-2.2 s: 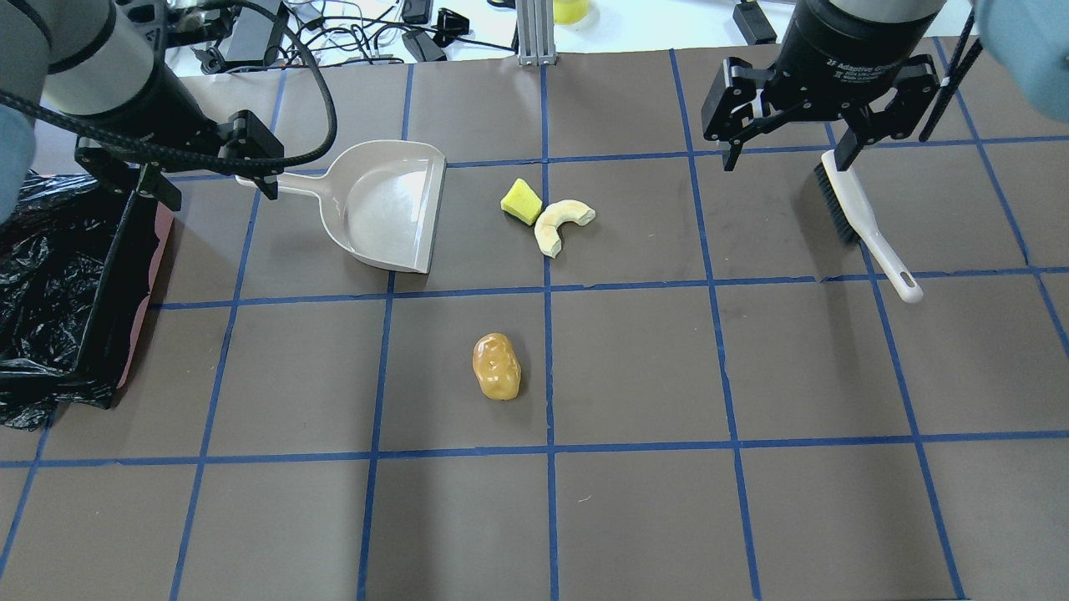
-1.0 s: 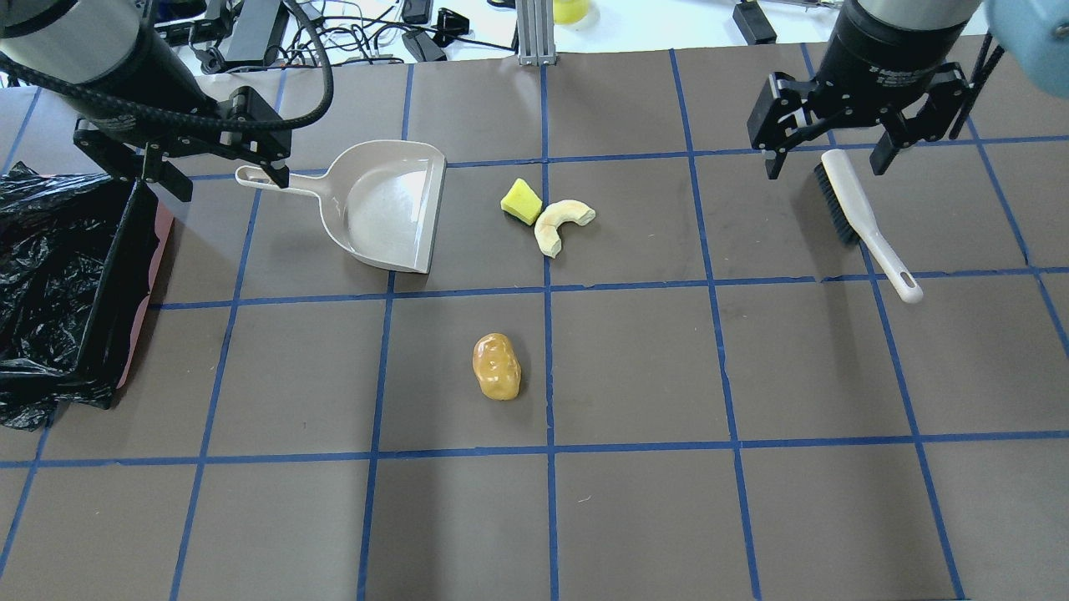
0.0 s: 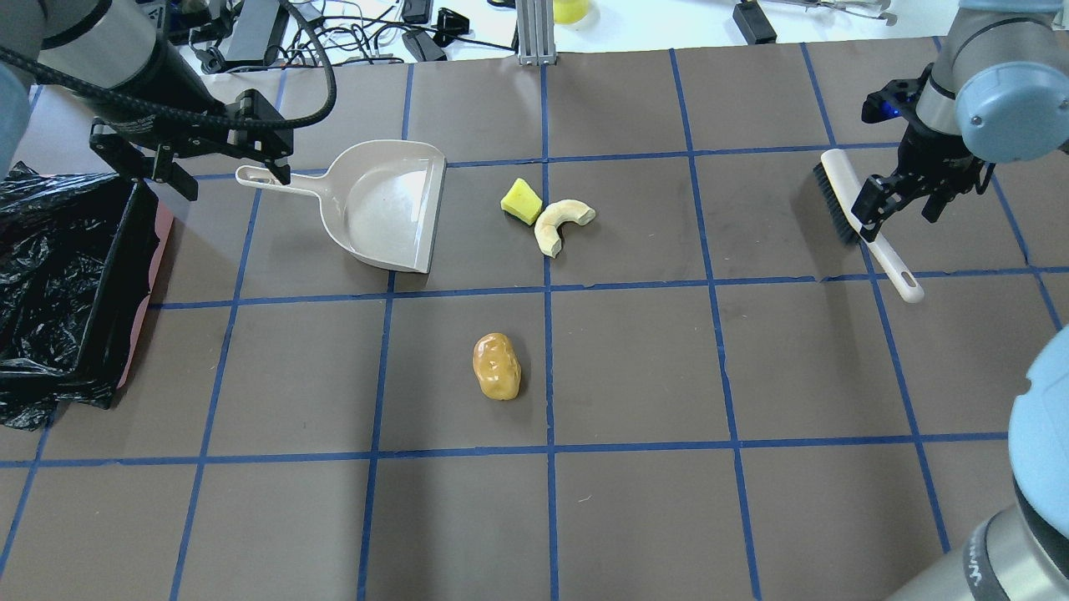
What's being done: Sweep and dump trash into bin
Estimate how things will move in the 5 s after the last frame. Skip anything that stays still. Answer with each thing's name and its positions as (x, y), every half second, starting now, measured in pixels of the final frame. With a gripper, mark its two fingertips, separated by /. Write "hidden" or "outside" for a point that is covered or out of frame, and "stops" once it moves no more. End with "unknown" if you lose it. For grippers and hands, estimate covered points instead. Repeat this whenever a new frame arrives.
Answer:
white hand brush with black bristles: (864, 220) (864, 220) (864, 220) (864, 220) (861, 220) (860, 215) (816, 210) (713, 239) (625, 259) (592, 249) (566, 236)
robot's left gripper: (202, 195)/(286, 179) (219, 201)/(293, 162) (250, 205)/(305, 154) (248, 202)/(288, 149) (260, 200)/(292, 149) (276, 200)/(303, 151) (274, 203)/(298, 156) (272, 197)/(294, 150) (283, 191)/(296, 163) (292, 187)/(300, 170) (301, 191)/(307, 174)
robot's right gripper: (867, 240)/(925, 223) (861, 277)/(913, 257) (868, 277)/(922, 261) (869, 283)/(920, 270) (883, 284)/(901, 279) (885, 277)/(903, 273) (828, 273)/(848, 271) (704, 297)/(725, 298) (607, 324)/(626, 328) (582, 314)/(600, 318) (551, 300)/(568, 304)

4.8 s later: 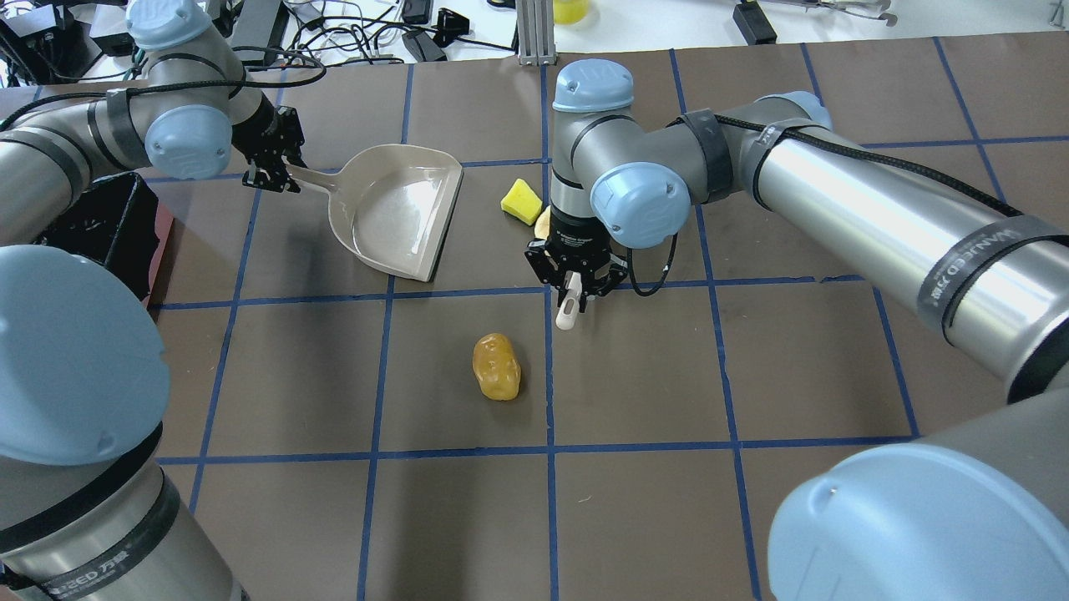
beige dustpan: (381, 207) (381, 202) (380, 200) (381, 200) (381, 200) (382, 208) (382, 232) (382, 256) (380, 284) (376, 315) (375, 335)
white hand brush with black bristles: (578, 240) (543, 229) (496, 225) (441, 224) (417, 218) (442, 231) (508, 293) (575, 355) (579, 394) (534, 416) (470, 401)
yellow sponge piece: (521, 202) (502, 200) (464, 190) (416, 181) (390, 172) (392, 179) (394, 201) (396, 224) (396, 249) (392, 277) hidden
pale curved pastry piece: (558, 224) hidden hidden hidden (373, 211) (374, 219) (372, 243) (370, 267) (367, 294) (364, 324) (363, 345)
golden potato-shaped lump: (496, 366) (496, 366) (496, 366) (496, 366) (496, 366) (496, 366) (496, 366) (496, 366) hidden hidden (434, 304)
robot's left gripper: (297, 191)/(304, 175) (295, 190)/(301, 173) (296, 190)/(302, 174) (297, 190)/(303, 174) (298, 190)/(304, 174) (298, 189)/(304, 173) (298, 197)/(304, 180) (294, 232)/(302, 215) (290, 276)/(298, 257) (283, 298)/(291, 279) (285, 321)/(293, 302)
robot's right gripper: (565, 304)/(582, 309) (531, 293)/(548, 297) (487, 290)/(504, 293) (432, 288)/(449, 291) (397, 285)/(415, 288) (440, 271)/(459, 274) (528, 307)/(549, 305) (594, 410)/(617, 408) (570, 479)/(593, 481) (502, 503)/(521, 508) (439, 470)/(457, 477)

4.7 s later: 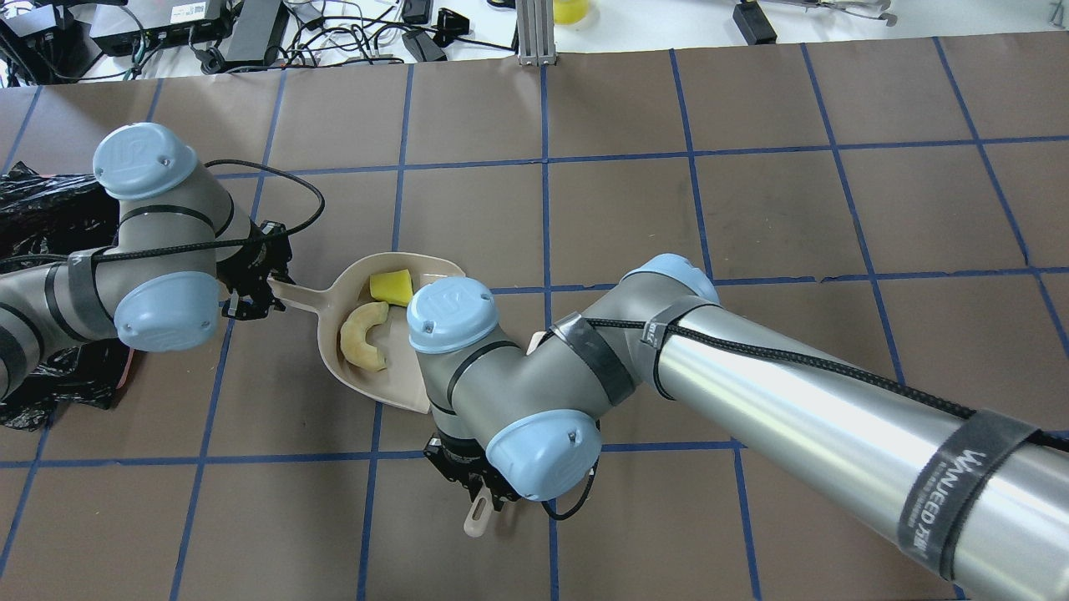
beige dustpan: (374, 327) (376, 339) (376, 341) (374, 337) (371, 330) (338, 292) (273, 255) (176, 238) (80, 244) (39, 252) (0, 259)
white hand brush with black bristles: (516, 424) (442, 386) (422, 365) (438, 340) (480, 310) (573, 254) (648, 213) (694, 193) (740, 179) (785, 175) (829, 173)
yellow sponge piece: (391, 287) hidden hidden hidden (361, 302) (328, 268) (267, 230) (179, 212) (92, 219) hidden hidden
pale curved pastry piece: (362, 336) (364, 351) hidden hidden (357, 356) (323, 322) (256, 287) (160, 270) (65, 275) hidden hidden
golden potato-shaped lump: hidden (434, 304) hidden hidden (406, 282) (374, 243) (312, 202) (223, 183) (132, 189) (72, 210) (15, 232)
robot's left gripper: (284, 309)/(292, 289) (285, 324)/(293, 304) (284, 325)/(293, 305) (282, 323)/(290, 303) (277, 316)/(284, 296) (252, 290)/(259, 269) (172, 239)/(182, 217) (84, 220)/(96, 198) outside/(6, 201) outside outside
robot's right gripper: (480, 498)/(499, 504) (413, 453)/(431, 459) (373, 420)/(391, 425) (413, 419)/(432, 422) (484, 383)/(504, 384) (576, 318)/(597, 318) (651, 279)/(672, 278) (690, 264)/(711, 262) (745, 248)/(766, 246) (793, 235)/(814, 232) (842, 239)/(862, 236)

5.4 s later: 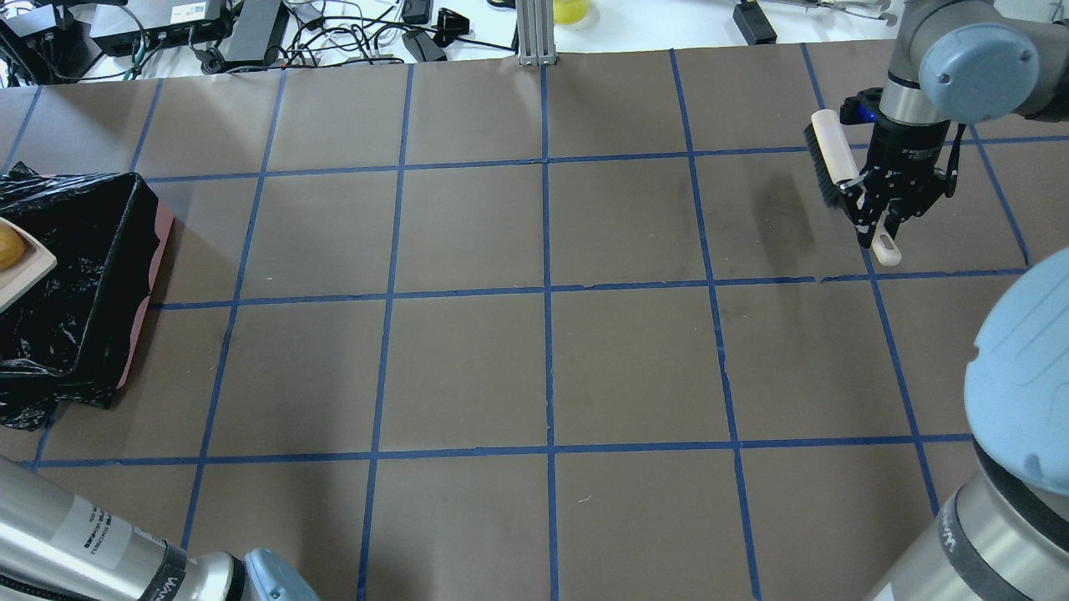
beige dustpan: (5, 265) (8, 252) (8, 227) (6, 211) (4, 213) (4, 215) (5, 215) (11, 219) stops
white hand brush with black bristles: (848, 180) (861, 206) (865, 219) (867, 226) stops
pale curved pastry piece: hidden hidden hidden hidden hidden hidden hidden hidden (63, 284) (74, 282) (85, 280)
golden potato-shaped lump: (0, 245) (2, 231) (3, 208) (1, 196) (0, 203) (2, 208) (6, 209) (46, 263) (89, 322) stops
robot's right gripper: (863, 246)/(882, 244) (877, 273)/(896, 271) (882, 281)/(901, 280) (881, 292)/(900, 291) (882, 292)/(902, 290) (887, 292)/(907, 290) (886, 293)/(905, 291) (885, 298)/(908, 295) (878, 295)/(917, 291) (868, 263)/(932, 258) (872, 214)/(945, 207)

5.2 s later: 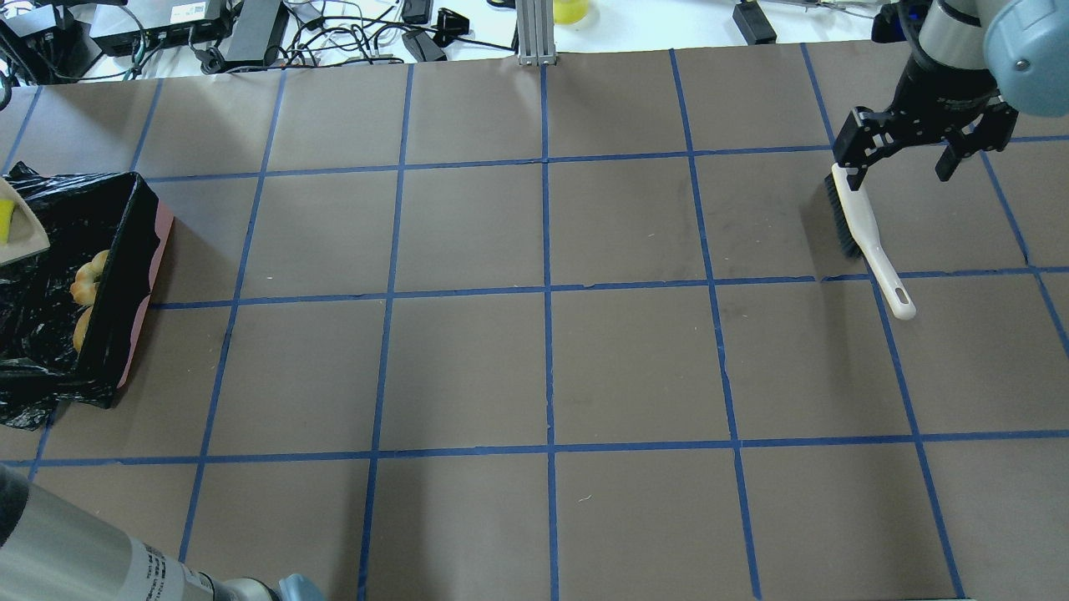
beige dustpan: (7, 224) (5, 221) (4, 211) (4, 202) (5, 189) (4, 171) (6, 158) (11, 151) (13, 147) (15, 150) (27, 167)
yellow sponge piece: (2, 219) hidden hidden hidden hidden hidden (13, 166) (47, 191) (92, 230) (92, 230) hidden
robot's right gripper: (855, 188)/(936, 179) (788, 174)/(876, 163) (756, 178)/(849, 172) (708, 185)/(800, 183) (703, 178)/(795, 174) (746, 172)/(843, 163) stops

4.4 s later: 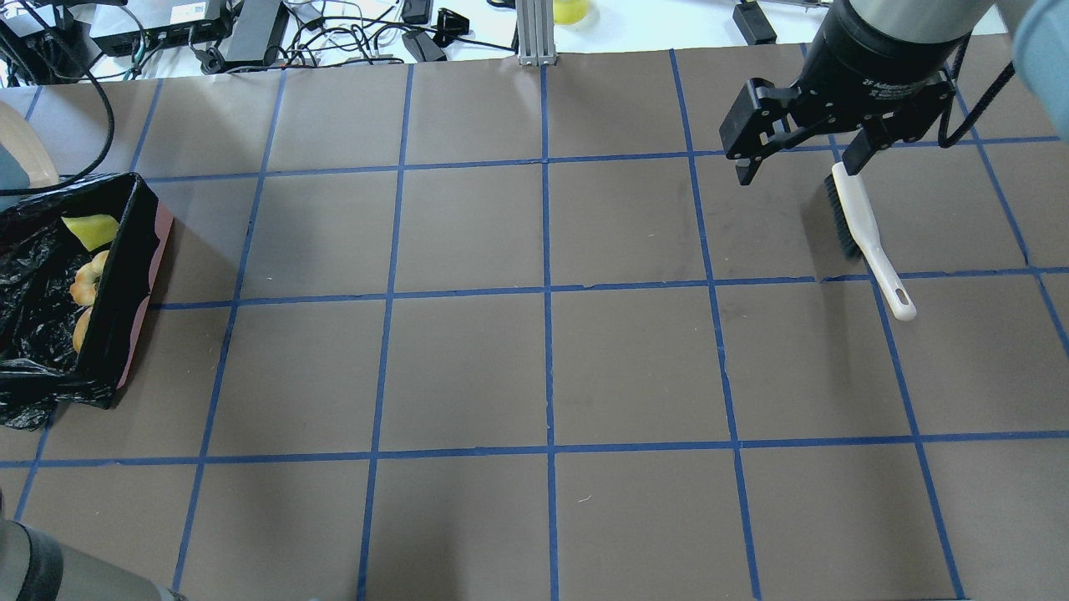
beige dustpan: (13, 147) (25, 164) (36, 182) (89, 188) (181, 185) (272, 181) (312, 186) (337, 195) (353, 200) (363, 200) (371, 202)
robot's left gripper: outside outside outside outside/(24, 66) (99, 108)/(123, 93) (175, 130)/(189, 109) (217, 155)/(227, 133) (244, 181)/(252, 162) (265, 196)/(273, 177) (273, 190)/(280, 173) (288, 191)/(295, 174)

